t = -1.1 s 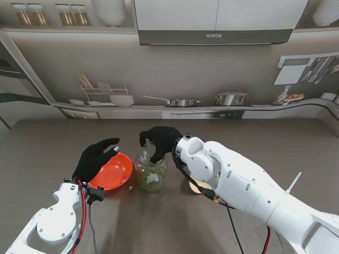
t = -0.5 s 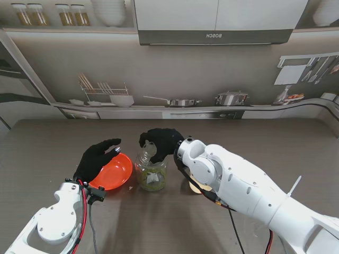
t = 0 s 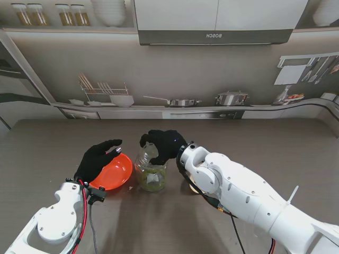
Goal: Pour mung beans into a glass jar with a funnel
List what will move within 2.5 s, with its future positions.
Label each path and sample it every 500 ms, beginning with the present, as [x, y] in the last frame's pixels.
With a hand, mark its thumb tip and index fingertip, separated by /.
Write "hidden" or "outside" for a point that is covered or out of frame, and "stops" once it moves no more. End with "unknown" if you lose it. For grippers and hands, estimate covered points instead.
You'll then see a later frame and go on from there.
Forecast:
left hand: [120, 149]/[122, 141] [121, 149]/[122, 142] [121, 149]/[123, 143] [121, 150]/[123, 143] [122, 150]/[124, 143] [127, 151]/[129, 141]
right hand: [150, 161]/[141, 146] [151, 162]/[141, 146] [152, 162]/[142, 142] [153, 161]/[142, 138] [159, 149]/[157, 126] [171, 150]/[171, 131]

